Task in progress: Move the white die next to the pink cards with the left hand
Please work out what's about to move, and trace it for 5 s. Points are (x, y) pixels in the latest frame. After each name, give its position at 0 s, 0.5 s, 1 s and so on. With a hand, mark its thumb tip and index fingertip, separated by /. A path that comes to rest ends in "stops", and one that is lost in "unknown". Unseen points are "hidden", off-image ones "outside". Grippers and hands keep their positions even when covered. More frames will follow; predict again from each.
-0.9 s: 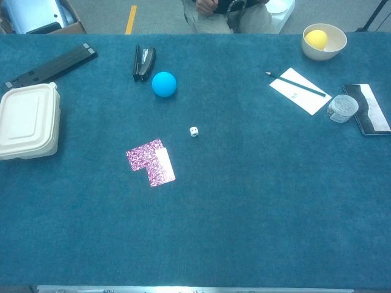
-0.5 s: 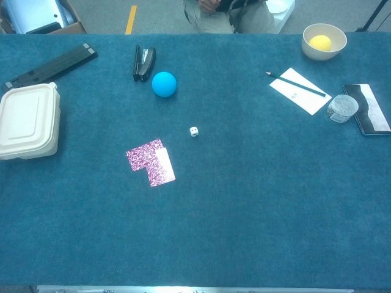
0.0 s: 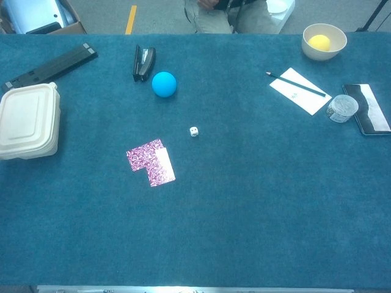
white die: (194, 131) (194, 131) (194, 131) (194, 131) hidden (194, 131) (194, 131) (192, 132) (181, 130) (169, 132) hidden
left robot hand: outside (60, 119)/(71, 81) (120, 110)/(130, 99) (167, 115)/(171, 114) (199, 127)/(196, 121) (214, 135)/(207, 126) (215, 138)/(205, 130) (212, 138)/(200, 133) (199, 135)/(187, 130) (186, 132)/(175, 126) (187, 131)/(177, 125)

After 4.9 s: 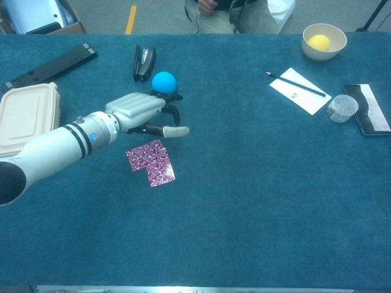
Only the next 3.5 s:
left robot hand: (188, 131)/(178, 125) (185, 131)/(174, 126) (181, 131)/(170, 127) (177, 135)/(166, 130) (172, 134)/(162, 126) (138, 118)/(129, 93) (65, 100)/(53, 48) outside

